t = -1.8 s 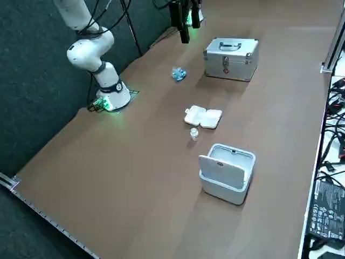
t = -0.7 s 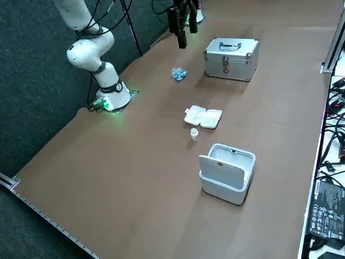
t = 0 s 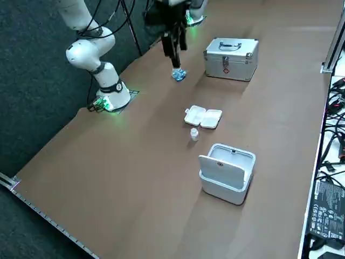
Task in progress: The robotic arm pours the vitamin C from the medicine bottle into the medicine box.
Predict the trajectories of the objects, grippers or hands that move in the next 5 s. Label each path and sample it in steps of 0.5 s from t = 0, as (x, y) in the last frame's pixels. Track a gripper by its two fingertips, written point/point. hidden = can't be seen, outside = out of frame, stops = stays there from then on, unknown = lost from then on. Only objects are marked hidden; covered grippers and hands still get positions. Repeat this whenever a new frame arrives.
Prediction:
black two-finger gripper: (177, 67)/(184, 50) (179, 85)/(180, 70) (181, 103)/(176, 90) (185, 114)/(180, 104) (189, 122)/(186, 113) (193, 130)/(193, 123) (196, 133)/(193, 126) (197, 134)/(190, 126) (199, 135)/(187, 125) (199, 136)/(186, 126) (199, 138)/(186, 128)

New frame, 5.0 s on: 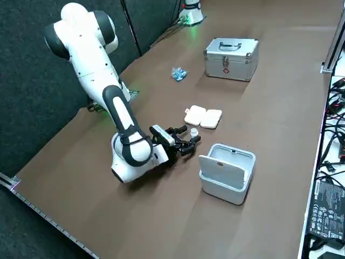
small white medicine bottle: (195, 134) (195, 134) (195, 134) (195, 134) (195, 135) (196, 135) (196, 135) (196, 134) (197, 133) (201, 129) (206, 124)
black two-finger gripper: (199, 138)/(186, 128) (201, 139)/(187, 129) (202, 139)/(189, 130) (203, 138)/(190, 129) (203, 136)/(192, 129) (204, 135)/(193, 129) (204, 134)/(194, 129) (204, 134)/(194, 129) (205, 133)/(195, 128) (209, 129)/(199, 124) (214, 124)/(205, 119)

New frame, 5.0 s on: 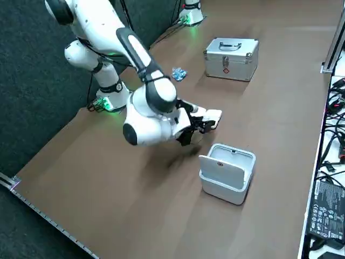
small white medicine bottle: (206, 124) (207, 124) (208, 124) (208, 124) (210, 119) (210, 118) (210, 116) stops

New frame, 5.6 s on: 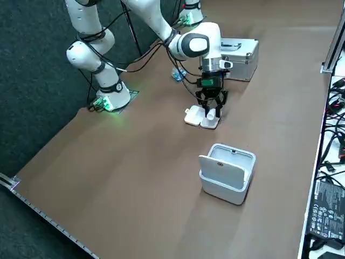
small white medicine bottle: (212, 114) (210, 114) (208, 114) (206, 114) (205, 115) (203, 117) (199, 121) (195, 124) (194, 128) (194, 130) (194, 131)
black two-finger gripper: (218, 117)/(207, 116) (216, 117)/(205, 115) (214, 118)/(204, 114) (213, 117)/(203, 113) (212, 116)/(203, 112) (211, 116)/(201, 112) (207, 121)/(197, 116) (203, 125)/(193, 120) (201, 129)/(192, 123) (202, 131)/(192, 124) (204, 132)/(192, 123)

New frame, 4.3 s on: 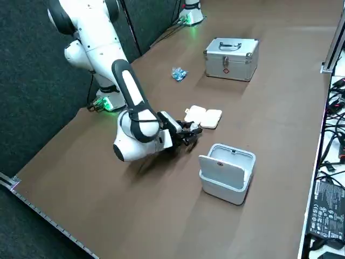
black two-finger gripper: (202, 130)/(192, 124) (204, 132)/(192, 123) (205, 131)/(192, 121) (201, 124)/(190, 115) (198, 116)/(188, 109) (195, 104)/(189, 96) (192, 89)/(191, 77) (189, 74)/(193, 58) (183, 57)/(191, 42) (177, 40)/(188, 26) (172, 28)/(186, 14)

